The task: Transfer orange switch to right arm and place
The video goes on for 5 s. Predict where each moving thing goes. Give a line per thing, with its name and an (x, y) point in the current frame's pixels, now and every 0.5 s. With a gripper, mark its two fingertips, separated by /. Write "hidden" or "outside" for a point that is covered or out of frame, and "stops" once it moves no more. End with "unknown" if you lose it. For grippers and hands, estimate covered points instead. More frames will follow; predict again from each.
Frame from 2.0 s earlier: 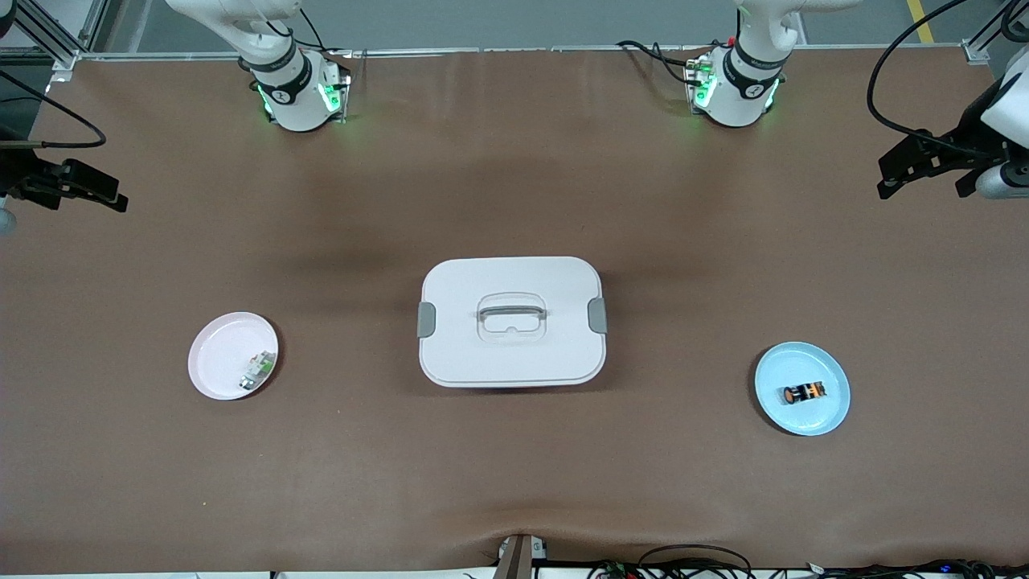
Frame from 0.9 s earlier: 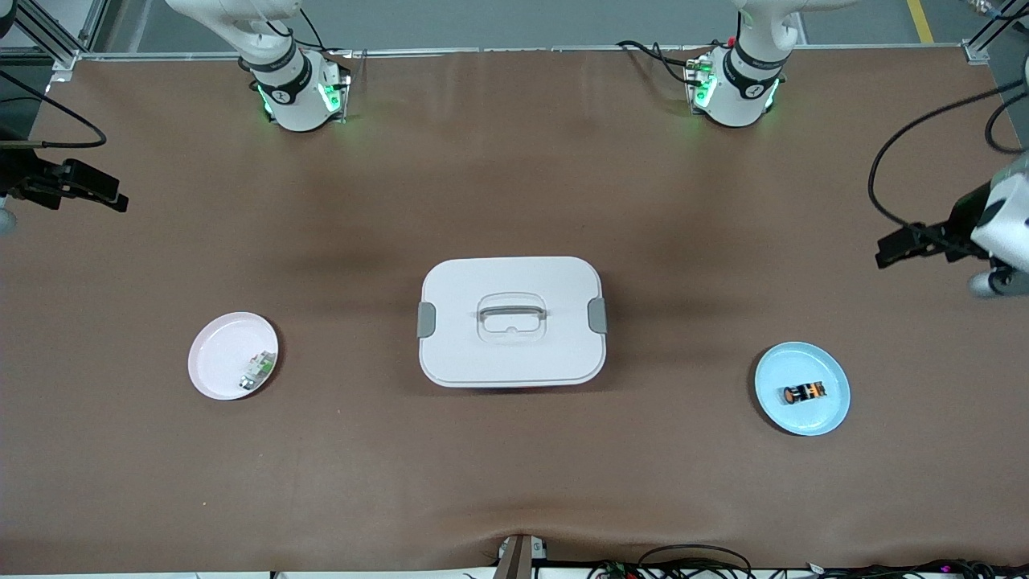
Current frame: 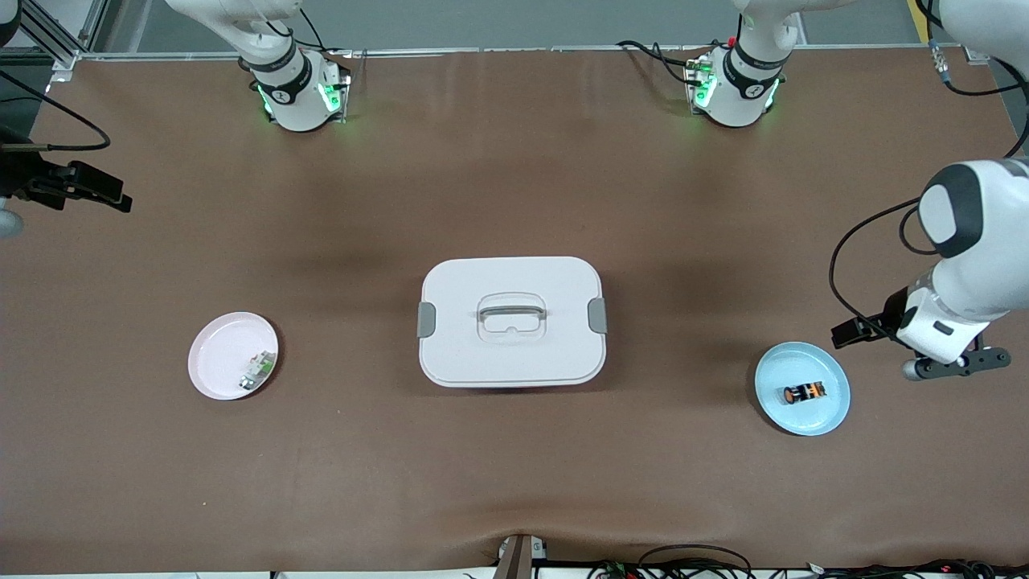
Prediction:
orange and black switch: (804, 392) (804, 392) (804, 392) (804, 392) (804, 392) (804, 392) (806, 391) (807, 381) (766, 348) (693, 312) (631, 272)
robot's left gripper: (837, 345)/(887, 337) (814, 377)/(858, 367) (803, 390)/(844, 380) (800, 393)/(840, 382) (791, 396)/(830, 386) (787, 396)/(824, 387) (791, 398)/(820, 390) (797, 386)/(829, 377) (756, 352)/(788, 338) (678, 319)/(707, 299) (614, 286)/(638, 259)
robot's right gripper: (66, 204)/(127, 206) (66, 204)/(128, 206) (66, 204)/(128, 206) (66, 204)/(128, 206) (66, 204)/(127, 205) (66, 203)/(128, 205) (67, 203)/(128, 205) (71, 201)/(132, 203) (136, 170)/(192, 181) (212, 136)/(269, 144) (294, 123)/(348, 131)

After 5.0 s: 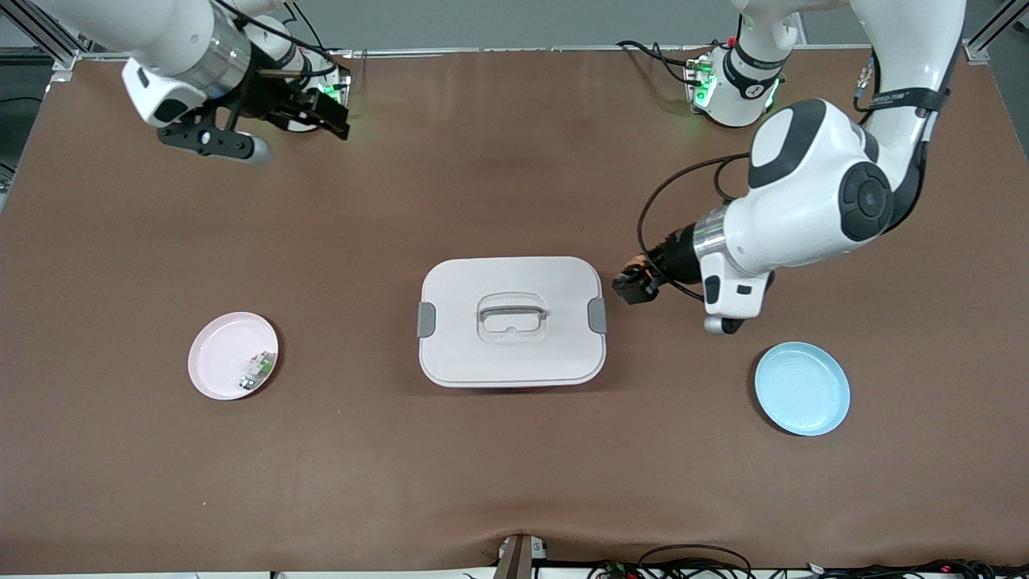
orange and black switch: (633, 273) (576, 238) (533, 215) (512, 198) (501, 190) (500, 188) (499, 188) (498, 188) (497, 188) (459, 193) (371, 197)
robot's left gripper: (617, 287)/(641, 261) (564, 257)/(582, 223) (521, 241)/(536, 204) (498, 222)/(513, 185) (492, 216)/(508, 179) (490, 215)/(506, 178) (489, 216)/(505, 179) (489, 216)/(504, 179) (488, 226)/(509, 176) (519, 258)/(542, 211) (589, 301)/(618, 258)
robot's right gripper: (290, 124)/(345, 132) (353, 126)/(399, 130) (401, 136)/(444, 137) (442, 172)/(482, 177) (465, 182)/(503, 190) (484, 188)/(522, 195) (497, 194)/(516, 198) (499, 195)/(515, 199) (498, 196)/(514, 200) (459, 186)/(479, 186) (362, 183)/(386, 177)

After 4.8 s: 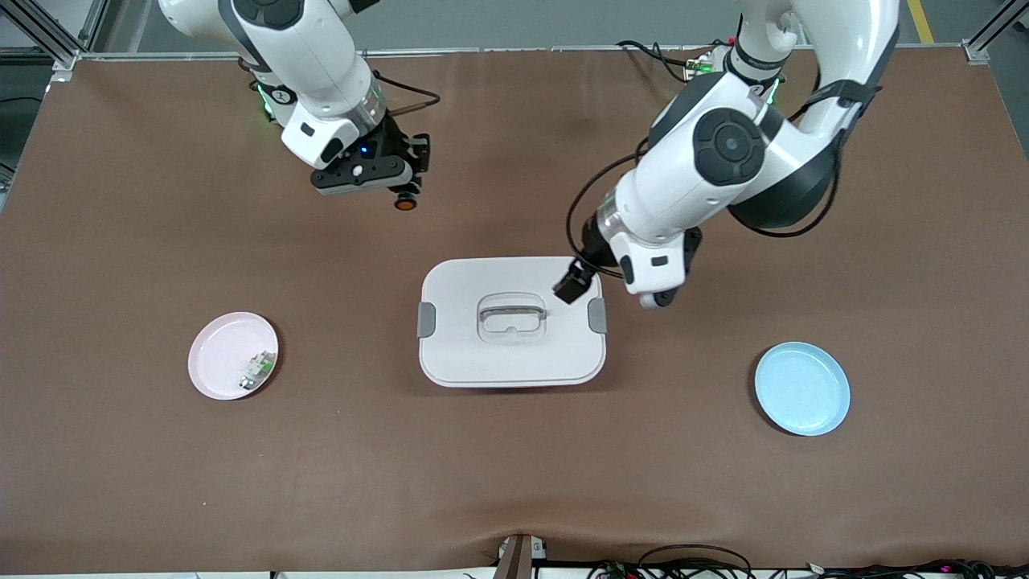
orange and black switch: (405, 196) (302, 199) (205, 233) (181, 270) (198, 304) (213, 329) (206, 340) (187, 357) (200, 363) (213, 361) (221, 359)
robot's left gripper: (561, 289)/(587, 245) (649, 305)/(689, 269) (735, 310)/(786, 282) (818, 301)/(880, 283) (866, 254)/(936, 243) (870, 203)/(941, 193) stops
robot's right gripper: (393, 186)/(416, 182) (286, 193)/(309, 181) (178, 233)/(197, 216) (167, 280)/(181, 261) (189, 312)/(201, 294) (205, 338)/(217, 321) (191, 348)/(204, 331) (171, 365)/(184, 348) (188, 372)/(201, 355) (202, 368)/(213, 352) (212, 364)/(223, 347)

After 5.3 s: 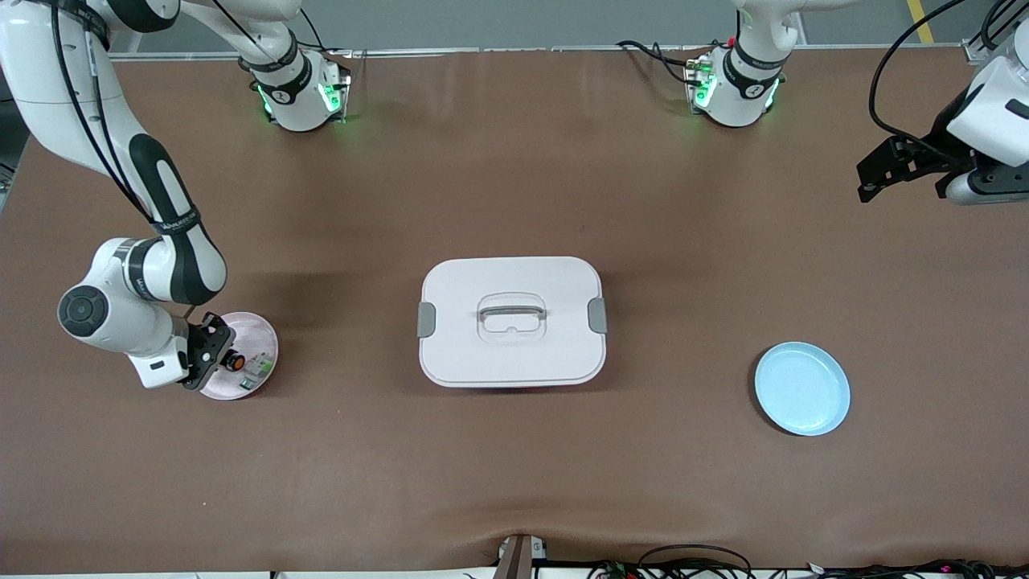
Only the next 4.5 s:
robot's right gripper: (211, 367)/(225, 344) (188, 366)/(215, 326) (186, 309)/(228, 278) (153, 236)/(206, 217) (103, 216)/(166, 209) (7, 214)/(78, 214) (19, 226)/(87, 226) (44, 197)/(111, 196) (51, 194)/(115, 192) (47, 187)/(111, 185)

